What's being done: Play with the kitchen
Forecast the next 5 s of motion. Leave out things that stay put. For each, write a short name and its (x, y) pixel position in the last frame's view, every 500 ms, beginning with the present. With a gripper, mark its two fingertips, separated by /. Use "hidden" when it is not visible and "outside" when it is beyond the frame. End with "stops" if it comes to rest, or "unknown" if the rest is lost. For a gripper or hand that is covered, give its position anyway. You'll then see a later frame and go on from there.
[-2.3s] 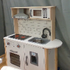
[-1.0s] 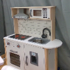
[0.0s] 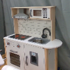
white robot gripper: (2, 50)/(6, 58) (2, 50)/(6, 58) (3, 49)/(6, 58) (3, 49)/(6, 57) (4, 49)/(6, 57) (5, 49)/(6, 57) (6, 50)/(7, 57) (8, 50)/(8, 57) (10, 50)/(10, 57) (11, 50)/(11, 57) (12, 51)/(12, 58)

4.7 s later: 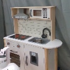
white toy oven door with window and gray handle: (15, 60) (15, 60) (15, 60) (15, 60) (15, 60) (15, 60) (15, 60) (15, 60) (14, 61) (13, 61) (12, 61)
white robot gripper: (12, 51)/(11, 57) (12, 51)/(12, 58) (13, 50)/(13, 58) (15, 50)/(15, 58) (16, 50)/(15, 57) (16, 50)/(15, 57) (16, 50)/(15, 57) (15, 52)/(15, 54) (14, 53)/(14, 54) (13, 53)/(13, 54) (11, 53)/(11, 54)

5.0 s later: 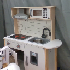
white toy oven door with window and gray handle: (12, 61) (11, 62) (10, 62) (8, 62) (6, 62) stops
white robot gripper: (11, 53)/(11, 54) (10, 54)/(10, 55) (8, 54)/(8, 55) (6, 54)/(6, 55) (5, 53)/(5, 55) (4, 52)/(4, 56) outside outside outside outside outside

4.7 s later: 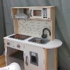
white robot gripper: outside outside outside outside (0, 35)/(1, 42) (2, 35)/(3, 42) (4, 35)/(5, 42) (6, 35)/(6, 42) (7, 36)/(6, 43) (9, 40)/(7, 46) (10, 44)/(8, 49)

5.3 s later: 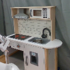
white toy oven door with window and gray handle: (6, 62) (6, 62) (6, 62) (6, 62) (6, 62) (6, 62) (6, 62) (6, 62) (4, 62) (3, 61) (2, 61)
white robot gripper: (10, 47)/(8, 52) (11, 50)/(9, 54) (12, 51)/(11, 56) (13, 53)/(12, 57) (13, 54)/(13, 58) (12, 56)/(12, 59) (12, 56)/(12, 59) (10, 57)/(10, 61) (7, 60)/(7, 63) (6, 60)/(6, 64) (5, 59)/(4, 63)

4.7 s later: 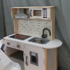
white toy oven door with window and gray handle: (3, 61) (2, 61) (1, 61) (1, 61) stops
white robot gripper: (5, 60)/(5, 63) (4, 59)/(4, 63) (3, 58)/(2, 62) (3, 57)/(1, 62) (2, 57)/(0, 61) (3, 54)/(1, 59) (5, 52)/(2, 57) (7, 49)/(4, 54) (8, 48)/(5, 52) (9, 46)/(6, 51) (9, 45)/(7, 50)

